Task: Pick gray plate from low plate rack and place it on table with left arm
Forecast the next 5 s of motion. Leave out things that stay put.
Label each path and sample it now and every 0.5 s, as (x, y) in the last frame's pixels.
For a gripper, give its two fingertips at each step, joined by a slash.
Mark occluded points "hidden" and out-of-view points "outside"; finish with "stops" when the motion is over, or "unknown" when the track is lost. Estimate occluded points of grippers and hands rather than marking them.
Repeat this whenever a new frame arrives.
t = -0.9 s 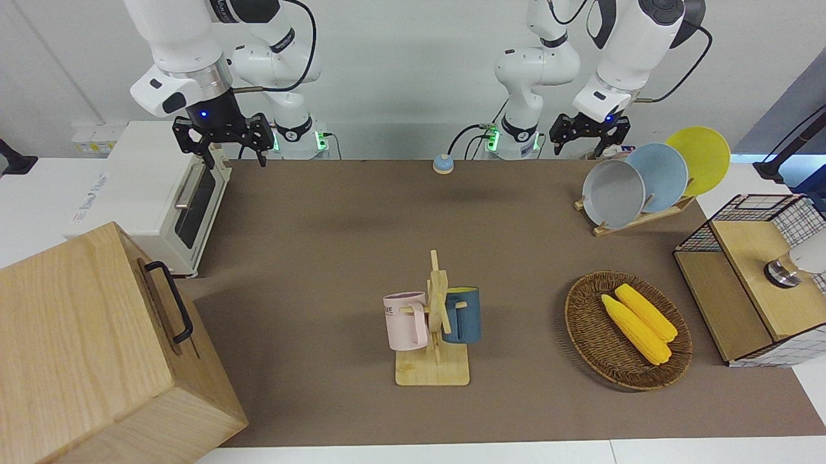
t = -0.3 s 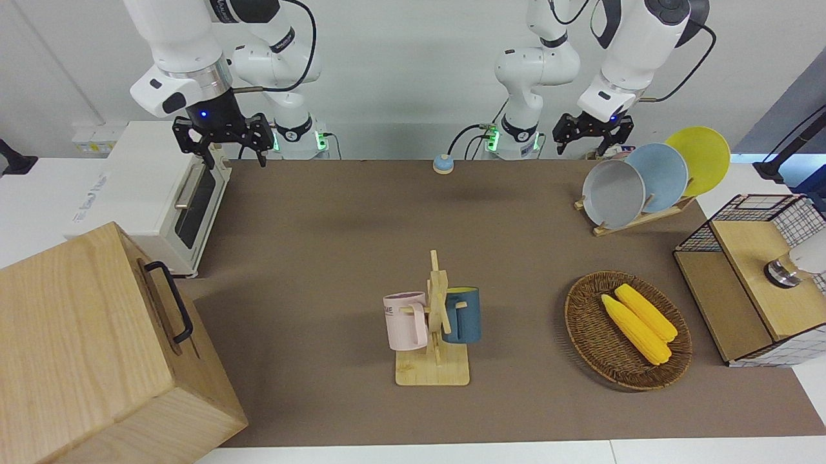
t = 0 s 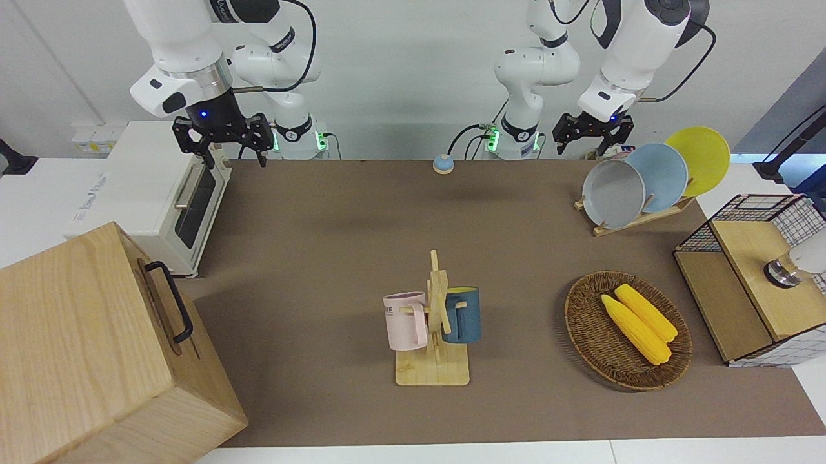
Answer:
gray plate: (613, 193) (613, 193) (613, 193) (613, 193) (613, 193) (613, 193) (613, 193) (614, 193) (615, 192) (620, 183) (621, 164)
robot's left gripper: (561, 152)/(599, 153) (585, 151)/(623, 152) (620, 147)/(658, 147) (623, 161)/(658, 159) (612, 179)/(646, 178) (614, 185)/(648, 183) (620, 191)/(641, 189) (628, 191)/(631, 191) (628, 191)/(631, 191) (638, 182)/(641, 182) (641, 160)/(644, 159)

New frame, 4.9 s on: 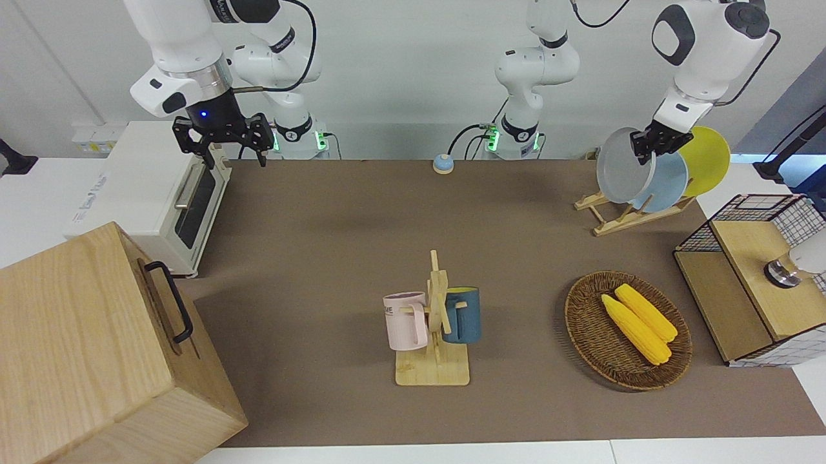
gray plate: (625, 165) (595, 156) (559, 157) (533, 169) (521, 185) (516, 197) (517, 202) (515, 206) (511, 211) stops
robot's left gripper: (642, 163)/(645, 162) (618, 152)/(621, 151) (570, 150)/(573, 150) (550, 171)/(553, 171) (536, 186)/(539, 187) (530, 199)/(533, 199) (534, 205)/(536, 206) (531, 209)/(540, 211) (527, 209)/(551, 214) (535, 207)/(561, 212) (548, 185)/(579, 188)

